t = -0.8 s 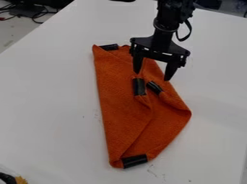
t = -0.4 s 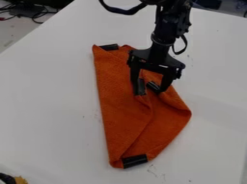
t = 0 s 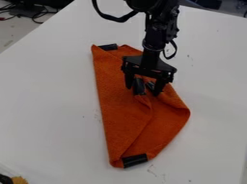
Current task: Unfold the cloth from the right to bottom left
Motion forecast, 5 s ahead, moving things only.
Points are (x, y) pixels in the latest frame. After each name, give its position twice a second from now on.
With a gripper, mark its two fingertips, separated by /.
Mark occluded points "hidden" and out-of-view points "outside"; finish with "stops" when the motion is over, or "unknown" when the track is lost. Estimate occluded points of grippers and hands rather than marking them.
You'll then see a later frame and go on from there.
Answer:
orange cloth with black tape: (135, 100) (134, 99) (134, 99) (133, 99) (130, 98) (131, 97) (132, 96) (128, 97) (117, 99) (105, 101) (97, 103)
black robot gripper: (129, 89)/(156, 95) (127, 85)/(153, 92) (126, 77)/(152, 83) (122, 87)/(144, 90) (131, 89)/(138, 91) (134, 84)/(140, 85) (132, 80)/(138, 81) (111, 78)/(118, 79) (76, 88)/(83, 89) (41, 99)/(48, 100) (14, 101)/(29, 101)

